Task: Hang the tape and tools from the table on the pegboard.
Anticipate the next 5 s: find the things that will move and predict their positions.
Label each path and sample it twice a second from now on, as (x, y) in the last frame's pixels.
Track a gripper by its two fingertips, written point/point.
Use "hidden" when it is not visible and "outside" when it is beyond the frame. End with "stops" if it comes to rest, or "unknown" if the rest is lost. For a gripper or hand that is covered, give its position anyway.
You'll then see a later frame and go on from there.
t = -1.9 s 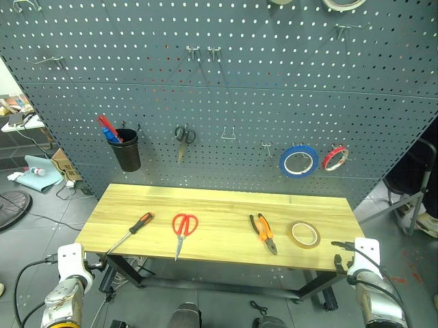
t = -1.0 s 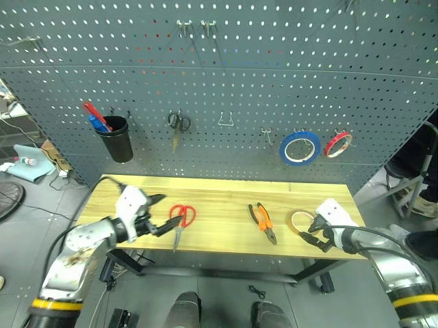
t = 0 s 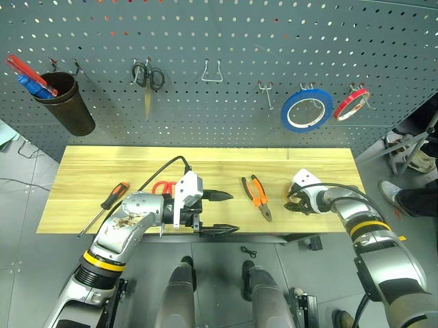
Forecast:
yellow tape roll: (300, 194) (298, 185) (279, 125) (268, 122) (258, 119) (255, 109) (264, 104) (271, 102) hidden hidden (283, 105)
orange and black pliers: (257, 197) (257, 197) (256, 206) (255, 210) (253, 204) (254, 195) (257, 193) (253, 166) (242, 99) (231, 32) (229, 38)
red-handled scissors: (164, 203) (164, 204) (168, 210) (169, 214) (166, 210) (164, 202) (165, 199) (166, 198) (167, 197) stops
black and orange screwdriver: (105, 207) (105, 208) (110, 213) (112, 216) (108, 213) (103, 207) (102, 204) (103, 202) (105, 200) (108, 199) (109, 198)
left gripper: (233, 197)/(240, 228) (217, 170)/(229, 194) (194, 127)/(207, 139) (196, 118)/(206, 128) (188, 162)/(197, 175) (176, 208)/(184, 225) (177, 205)/(187, 221) (174, 185)/(184, 198) (167, 138)/(176, 144) (160, 91)/(168, 90) (159, 82)/(167, 80)
right gripper: (288, 196)/(284, 205) (293, 194)/(289, 199) (271, 141)/(265, 147) (262, 136)/(257, 142) (260, 165)/(253, 174) (259, 185)/(248, 201) (253, 181)/(249, 196) (246, 158)/(243, 168) (238, 104)/(228, 103) (229, 49)/(214, 38) (227, 58)/(210, 46)

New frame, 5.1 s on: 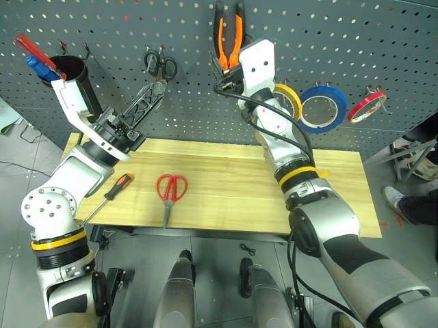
yellow tape roll: (283, 105) (277, 104) (278, 104) (274, 97) (270, 93) (275, 94) (276, 96) (276, 95) (276, 90) (276, 86) (272, 83)
orange and black pliers: (229, 42) (225, 54) (225, 54) (219, 46) (215, 40) (220, 40) (223, 42) (220, 41) (218, 35) (215, 29) (212, 27)
red-handled scissors: (170, 196) (170, 197) (170, 196) (169, 194) (169, 184) (165, 140) (145, 83) (150, 90) (146, 77) (142, 63) (134, 61)
black and orange screwdriver: (109, 197) (107, 198) (109, 197) (105, 197) (102, 197) (103, 195) hidden hidden hidden (98, 193) (107, 194)
left gripper: (159, 83)/(167, 81) (153, 167)/(176, 170) (155, 210)/(172, 210) (159, 208)/(169, 210) (160, 200)/(166, 202) (153, 162)/(160, 165) (136, 112)/(147, 115) (139, 120)/(155, 118) (121, 145)/(142, 148) (103, 170)/(129, 178) (111, 177)/(122, 181)
right gripper: (227, 63)/(209, 51) (264, 107)/(231, 123) (238, 176)/(231, 205) (237, 173)/(230, 202) (236, 165)/(228, 194) (236, 121)/(222, 157) (234, 68)/(216, 106) (236, 77)/(216, 112) (227, 108)/(209, 140) (217, 139)/(202, 168) (220, 140)/(204, 168)

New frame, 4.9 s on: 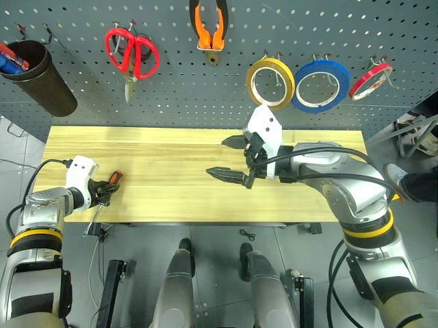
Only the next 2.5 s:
yellow tape roll: (270, 83) (277, 83) (281, 100) (285, 105) (287, 109) (288, 110)
orange and black pliers: (210, 27) (221, 27) (236, 42) (241, 48) (245, 53) (248, 57)
red-handled scissors: (131, 61) (143, 58) (163, 66) (170, 71) (175, 75) (179, 77)
black and orange screwdriver: (104, 198) (119, 175) (56, 31) (71, 32) (84, 41) (94, 55)
left gripper: (108, 182)/(118, 186) (124, 157)/(135, 162) (49, 8)/(66, 10) (57, 5)/(72, 7) (50, 3)/(70, 7) (62, 20)/(96, 26)
right gripper: (221, 143)/(205, 171) (215, 128)/(201, 158) (207, 16)/(185, 40) (217, 4)/(191, 23) (229, 28)/(204, 51) (243, 68)/(220, 96)

